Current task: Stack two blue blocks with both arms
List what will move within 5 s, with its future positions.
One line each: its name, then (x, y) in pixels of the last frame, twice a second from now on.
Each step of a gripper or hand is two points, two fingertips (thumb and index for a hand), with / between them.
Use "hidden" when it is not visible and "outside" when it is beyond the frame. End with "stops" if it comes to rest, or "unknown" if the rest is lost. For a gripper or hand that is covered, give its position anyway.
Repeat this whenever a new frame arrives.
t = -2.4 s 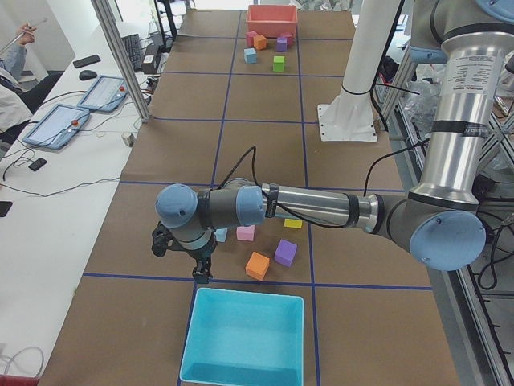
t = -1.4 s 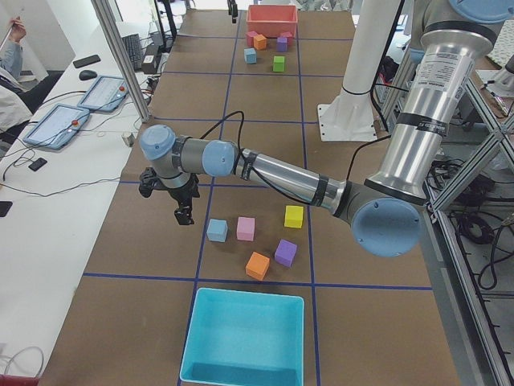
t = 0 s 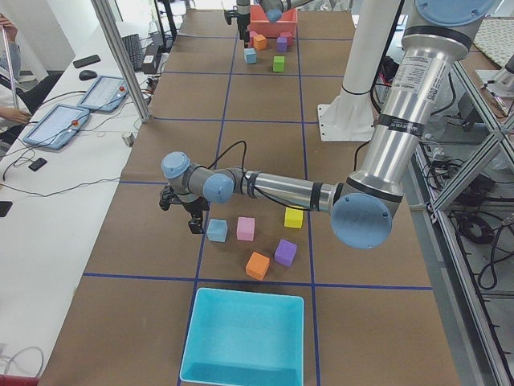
light blue block: (250, 55) (250, 55) (250, 55) (250, 55) (250, 55) (249, 56) (246, 60) (242, 65) (240, 71) (242, 83) (244, 95)
hand on the left: (3, 24)/(2, 18) (8, 32)/(7, 26) (15, 76)/(21, 76) (20, 107)/(31, 113) (22, 107)/(32, 113) (25, 101)/(33, 107) (26, 104)/(33, 109) (27, 110)/(33, 113) (27, 115)/(33, 117) stops
hand on the right: (23, 113)/(31, 118) (26, 111)/(34, 113) (27, 106)/(36, 109) (28, 102)/(39, 106) (30, 101)/(42, 104) (11, 55)/(18, 59) (6, 50)/(11, 54) (3, 53)/(7, 56) (1, 56)/(4, 59) (1, 54)/(4, 57) (1, 49)/(3, 50)
robot's left gripper: (202, 232)/(207, 211) (207, 235)/(211, 214) (208, 236)/(212, 215) (208, 236)/(213, 215) (208, 235)/(213, 215) (208, 236)/(213, 215) (210, 240)/(215, 219) (214, 240)/(218, 219) (219, 242)/(222, 222) (219, 235)/(221, 223) (216, 229)/(218, 218)
robot's right gripper: (245, 47)/(241, 40) (248, 48)/(244, 40) (249, 51)/(245, 44) (250, 55)/(246, 47) (250, 58)/(246, 50) (248, 59)/(245, 54) (243, 59)/(240, 55) (236, 61)/(235, 56) (238, 76)/(237, 70) (237, 89)/(237, 83) (242, 99)/(242, 93)

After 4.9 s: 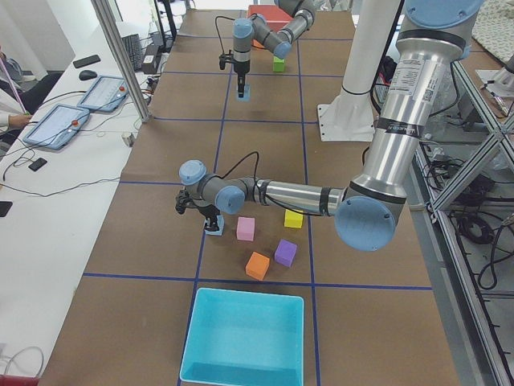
light blue block: (214, 225) (211, 209) (205, 182) (205, 160) (211, 145) (220, 128) (235, 109) (247, 105) (255, 106) (258, 106) (260, 106)
light blue block: (243, 92) (249, 103) (256, 112) (261, 116) hidden hidden (261, 116) stops
hand on the right: (1, 53)/(3, 56) (1, 38)/(3, 36) (1, 30)/(3, 27) (2, 28)/(3, 23) (2, 25)/(3, 19) (2, 23)/(3, 16) (2, 23)/(3, 16) (2, 26)/(3, 20) (1, 30)/(2, 25) (1, 35)/(2, 30) (1, 42)/(2, 38)
robot's left gripper: (216, 229)/(218, 219) (212, 218)/(213, 208) (206, 189)/(207, 180) (209, 164)/(209, 155) (212, 151)/(212, 142) (225, 129)/(225, 121) (239, 109)/(240, 102) (253, 110)/(253, 103) (257, 110)/(257, 103) (261, 110)/(261, 103) (263, 110)/(263, 103)
robot's right gripper: (240, 97)/(241, 91) (245, 110)/(246, 103) (253, 118)/(254, 111) (258, 121)/(258, 114) (257, 120)/(257, 109) (244, 99)/(245, 90) (229, 76)/(230, 68) (225, 65)/(225, 57) stops

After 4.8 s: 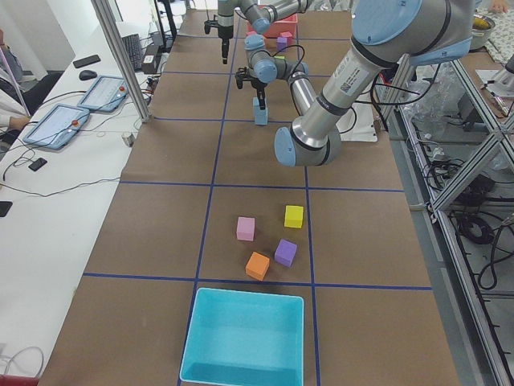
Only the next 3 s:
hand on the right: (1, 37)/(2, 32) (1, 46)/(2, 45) (1, 55)/(3, 56) (1, 53)/(3, 55) (1, 49)/(4, 49) (2, 45)/(5, 43) (2, 41)/(6, 37)
robot's left gripper: (263, 110)/(262, 103) (264, 110)/(263, 103) (265, 110)/(264, 97) (255, 107)/(255, 93) (219, 145)/(225, 128) (223, 208)/(230, 186) (241, 244)/(249, 220)
robot's right gripper: (224, 64)/(225, 56) (224, 64)/(225, 56) (223, 63)/(224, 54) (215, 34)/(217, 26) (231, 11)/(231, 3) (242, 5)/outside (244, 5)/outside

